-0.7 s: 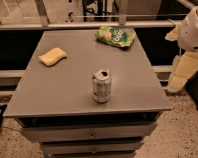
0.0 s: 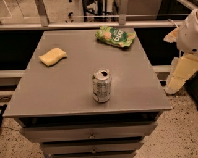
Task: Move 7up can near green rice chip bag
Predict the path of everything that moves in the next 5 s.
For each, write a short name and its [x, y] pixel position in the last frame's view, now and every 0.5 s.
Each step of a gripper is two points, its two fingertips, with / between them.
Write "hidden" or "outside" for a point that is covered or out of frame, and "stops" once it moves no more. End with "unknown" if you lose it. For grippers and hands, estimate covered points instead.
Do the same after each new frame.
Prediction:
silver 7up can: [102, 85] [102, 85] [102, 85] [102, 85] [101, 84] [107, 74] [112, 65] [117, 57] [123, 46] [128, 43] [131, 43]
robot gripper: [169, 92]/[164, 39] [146, 94]/[145, 47] [123, 97]/[125, 55] [105, 98]/[109, 60] [97, 94]/[102, 66] [103, 80]/[108, 62] [108, 71]/[114, 55] [114, 62]/[120, 47] [120, 51]/[125, 37] [125, 47]/[130, 35] [127, 46]/[132, 35]

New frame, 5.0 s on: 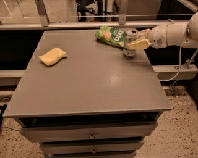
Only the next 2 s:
robot gripper: [127, 46]/[132, 35] [129, 46]/[134, 35] [130, 46]/[136, 35] [133, 50]/[141, 32] [143, 55]/[157, 29]

